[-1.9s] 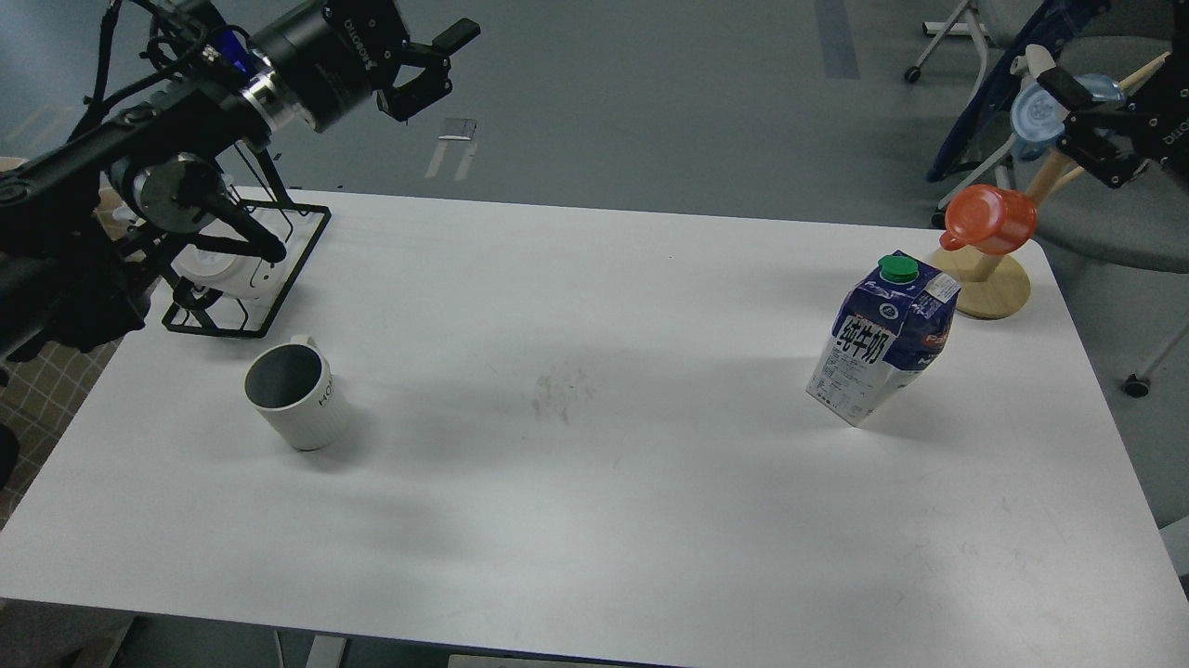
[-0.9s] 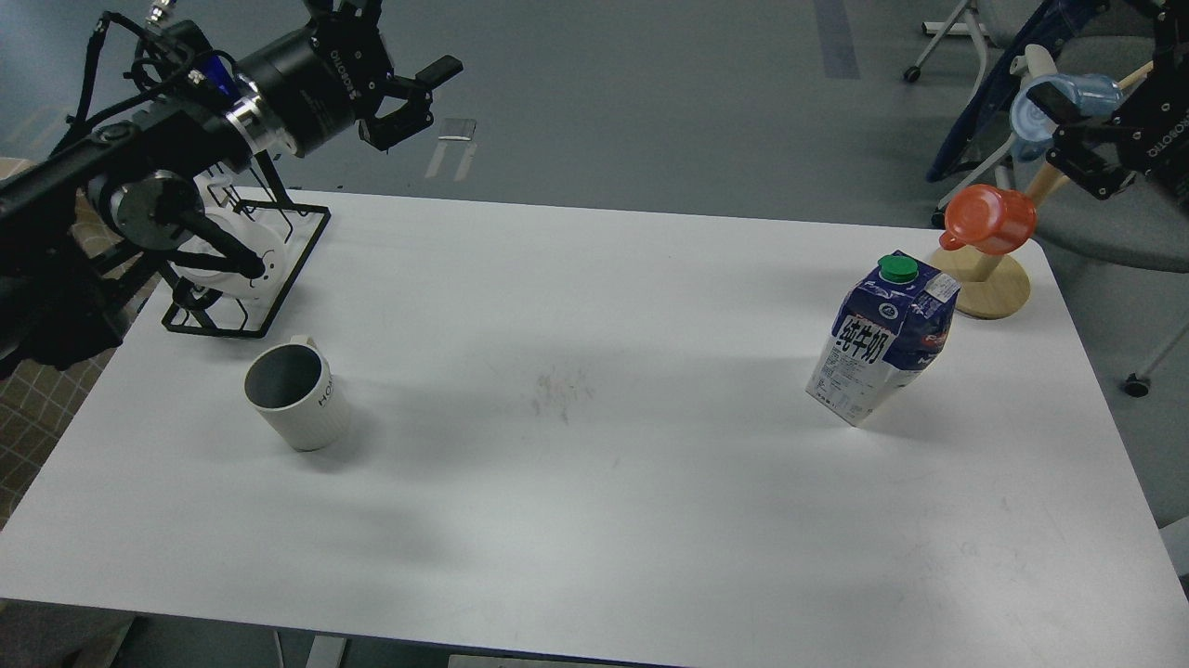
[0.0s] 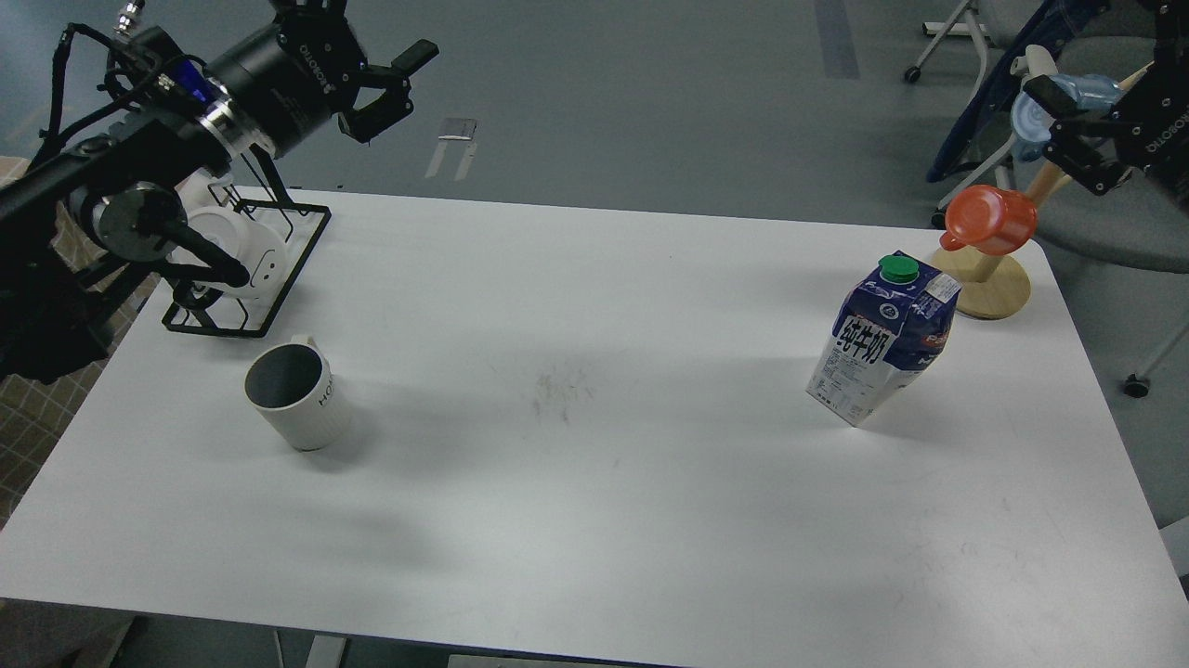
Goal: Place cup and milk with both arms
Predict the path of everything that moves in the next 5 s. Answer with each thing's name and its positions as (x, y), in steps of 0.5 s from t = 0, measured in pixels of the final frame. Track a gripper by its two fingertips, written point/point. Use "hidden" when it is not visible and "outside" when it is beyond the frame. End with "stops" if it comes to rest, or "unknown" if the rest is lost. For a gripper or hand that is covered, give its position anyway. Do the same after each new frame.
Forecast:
robot's left gripper: outside/(424, 45) outside/(431, 76) outside/(436, 89) (397, 70)/(376, 136) (317, 217)/(255, 221) (277, 331)/(207, 321) (280, 350)/(213, 347) (281, 365)/(214, 364) (301, 368)/(236, 368) (286, 381)/(276, 381) (264, 374)/(264, 374)
robot's right gripper: outside/(1033, 81) outside/(1035, 82) outside/(1032, 83) outside/(1030, 91) outside/(1024, 88) outside/(1019, 86) outside/(1019, 90) outside/(1015, 100) (1094, 3)/(1015, 105) (1092, 10)/(1014, 111) (1090, 14)/(1014, 115)

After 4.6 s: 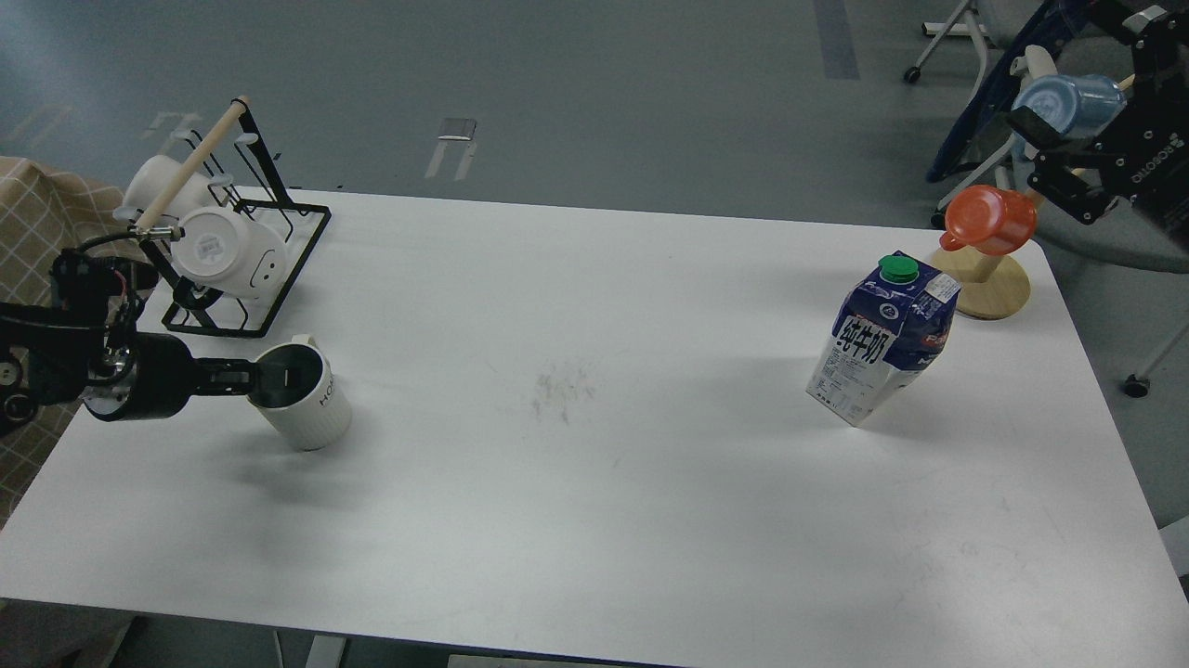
white mug with dark interior: (301, 395) (310, 390) (402, 336) (558, 310) (592, 359) (583, 374) (580, 384) stops
robot's left gripper: (277, 380)/(277, 380) (266, 372)/(266, 372) (359, 311)/(359, 311) (545, 270)/(545, 270) (564, 328)/(564, 328) (555, 339)/(555, 339) (556, 353)/(550, 348) (575, 364)/(527, 324) (550, 204)/(485, 185) outside/(393, 53) (416, 19)/(379, 81)
robot's right gripper: (1091, 11)/(1014, 112) (1090, 14)/(1014, 115) outside/(1034, 69) outside outside outside outside/(1060, 2) outside/(1062, 2) outside/(1112, 7) outside (1113, 252)/outside

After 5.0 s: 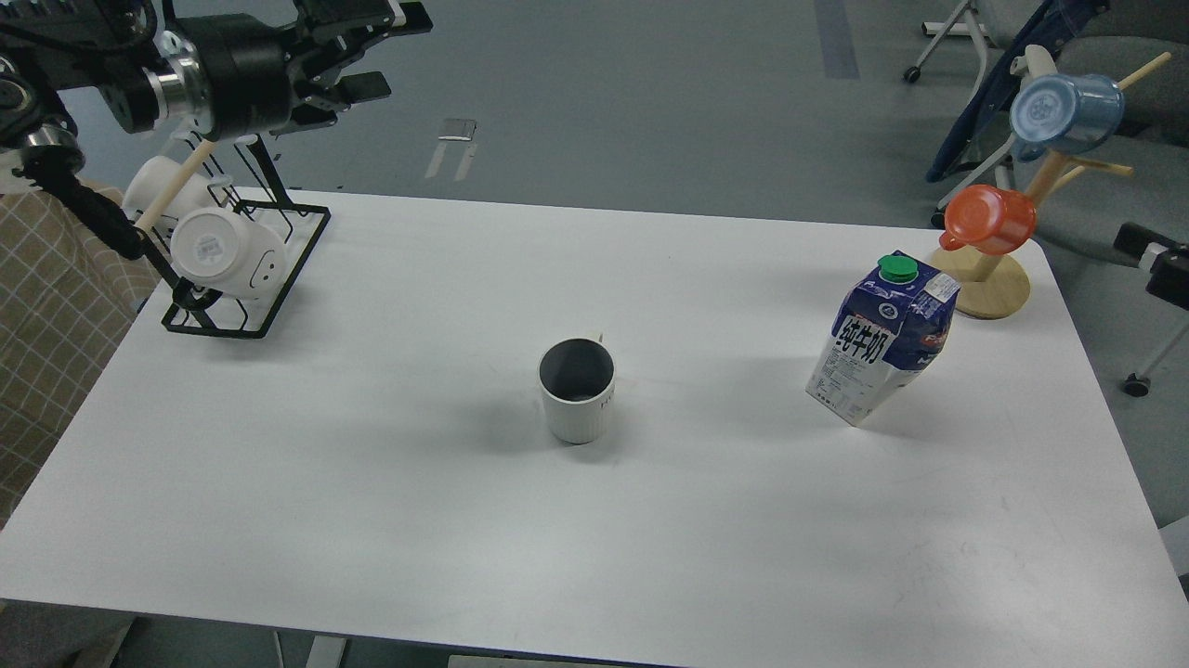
blue and white milk carton: (881, 341) (881, 341) (881, 341) (883, 339) (885, 335) (824, 332) (749, 333) (693, 339) (686, 347) stops
robot's left gripper: (417, 20)/(379, 82) outside/(356, 54) outside/(360, 57) outside/(359, 58) outside/(360, 64) outside/(357, 67) (384, 13)/(352, 81) (378, 19)/(347, 86) stops
robot's right gripper: (1122, 236)/outside (985, 380)/(1046, 325) (936, 364)/(994, 320) (894, 350)/(943, 319) (904, 334)/(908, 331) (848, 286)/(851, 284) (768, 324)/(771, 321) (710, 345)/(714, 340) (696, 367)/(728, 328) (704, 367)/(741, 323) (806, 352)/(844, 317)

